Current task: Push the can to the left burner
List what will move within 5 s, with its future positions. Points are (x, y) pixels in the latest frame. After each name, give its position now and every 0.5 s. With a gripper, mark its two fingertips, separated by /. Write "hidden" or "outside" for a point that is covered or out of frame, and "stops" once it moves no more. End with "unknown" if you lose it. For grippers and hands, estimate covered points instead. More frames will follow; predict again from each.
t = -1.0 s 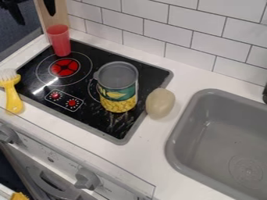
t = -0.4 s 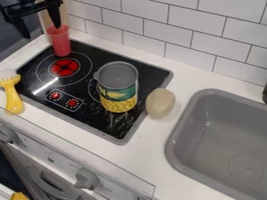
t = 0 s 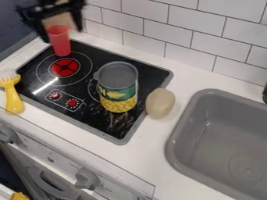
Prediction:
green and yellow corn can: (118, 87) (118, 87) (118, 87) (118, 87) (118, 87) (108, 75) (88, 65) (69, 64) (52, 64) (42, 64) (42, 64)
black robot gripper: (47, 43)/(80, 31) (80, 72)/(117, 64) (90, 104)/(131, 98) (108, 119)/(146, 110) (116, 114)/(148, 101) (109, 95)/(136, 81) (93, 85)/(116, 70) (77, 84)/(96, 67) (61, 81)/(80, 63) (52, 74)/(72, 56) (51, 61)/(74, 43)

